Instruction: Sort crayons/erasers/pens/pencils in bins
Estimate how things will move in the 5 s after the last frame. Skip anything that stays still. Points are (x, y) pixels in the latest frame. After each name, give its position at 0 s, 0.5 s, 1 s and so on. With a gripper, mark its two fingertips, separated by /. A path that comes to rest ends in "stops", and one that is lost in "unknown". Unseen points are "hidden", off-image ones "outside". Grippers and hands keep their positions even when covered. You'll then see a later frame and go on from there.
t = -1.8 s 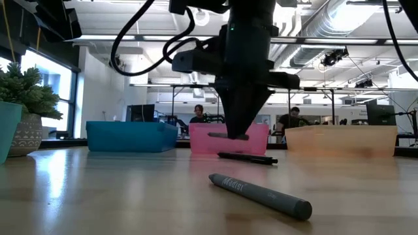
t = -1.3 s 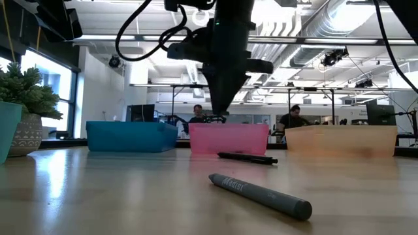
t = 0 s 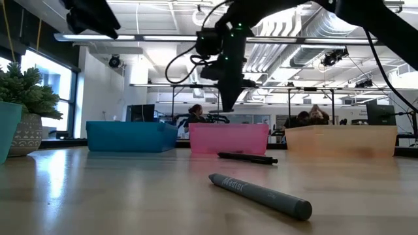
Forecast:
dark crayon: (221, 111) (226, 122) hidden hidden hidden hidden hidden hidden hidden hidden hidden
robot's left gripper: (117, 38)/(118, 31) (136, 33)/(139, 25) (141, 44)/(146, 37) (143, 51)/(148, 45) (139, 52)/(146, 41) (107, 59)/(108, 47) (90, 51)/(82, 35) (76, 47)/(62, 29) (71, 44)/(53, 25) stops
robot's right gripper: (227, 111)/(227, 111) (229, 121)/(229, 121) (228, 137)/(228, 137) (229, 132)/(234, 133) (234, 98)/(238, 100) (231, 90)/(234, 93) (228, 85)/(232, 87) (250, 110)/(255, 111) (241, 129)/(253, 129) (243, 148)/(255, 149) (246, 161)/(257, 161)

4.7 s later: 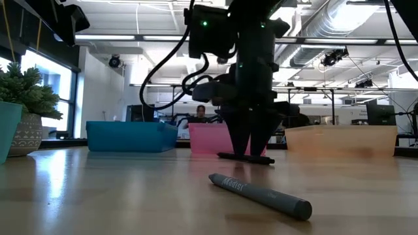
black pen: (246, 158) (253, 158) (259, 158) (264, 152) (236, 123) hidden hidden hidden hidden hidden hidden
robot's left gripper: (71, 44)/(54, 25) (72, 44)/(55, 25) (73, 44)/(56, 26) (64, 40)/(44, 20) (59, 37)/(36, 15) (68, 24)/outside (104, 3)/outside outside outside outside outside
robot's right gripper: (241, 158)/(254, 159) (264, 161)/(270, 161) (272, 161)/(273, 161) (274, 155)/(274, 155) (250, 132)/(251, 132) (212, 71)/(213, 72) (187, 1)/(187, 2) outside outside outside outside

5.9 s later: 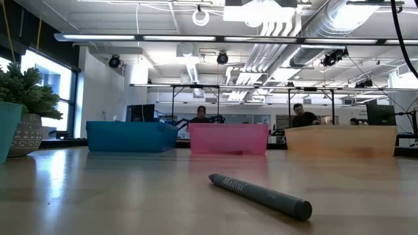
gray Madisi crayon: (261, 196) (261, 196) (261, 196) (261, 196) (261, 196) (261, 196) (261, 196) (266, 196) (271, 196) (274, 196) (257, 185)
robot's right gripper: outside outside outside/(198, 0) outside outside/(199, 11) (179, 37)/(209, 56) (192, 102)/(229, 113) (208, 158)/(251, 161) (234, 195)/(266, 193) (258, 193)/(261, 193) (252, 191)/(253, 191)

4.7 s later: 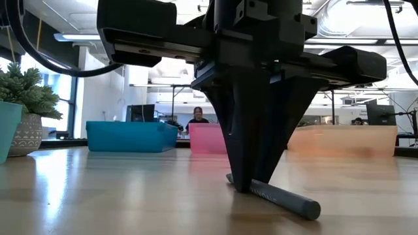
gray Madisi crayon: (274, 196) (246, 178) (171, 101) (194, 77) (213, 75) (222, 88) (225, 118) hidden hidden hidden hidden
robot's left gripper: outside outside outside outside outside outside outside outside outside outside (102, 18)/(102, 18)
robot's right gripper: (263, 195)/(265, 195) (227, 166)/(228, 166) (173, 98)/(174, 98) (192, 72)/(193, 72) (210, 69)/(210, 69) (219, 87)/(219, 87) (222, 117)/(222, 117) (225, 129)/(225, 129) (223, 129)/(229, 130) (222, 128)/(228, 129) (212, 103)/(218, 106)

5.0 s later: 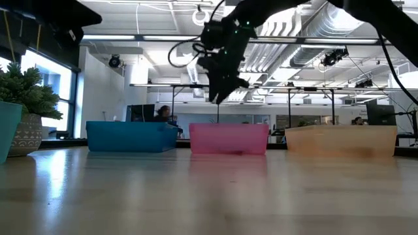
robot's left gripper: (102, 18)/(102, 18) (86, 29)/(86, 29) (74, 26)/(74, 26) (79, 39)/(79, 39) (83, 41)/(83, 41) stops
robot's right gripper: (212, 103)/(218, 106) (198, 78)/(205, 82) (195, 43)/(201, 50) outside outside outside/(288, 7) (299, 41)/(300, 49) (310, 56)/(308, 65) (320, 54)/(315, 65) (319, 58)/(315, 68) (320, 65)/(316, 75)

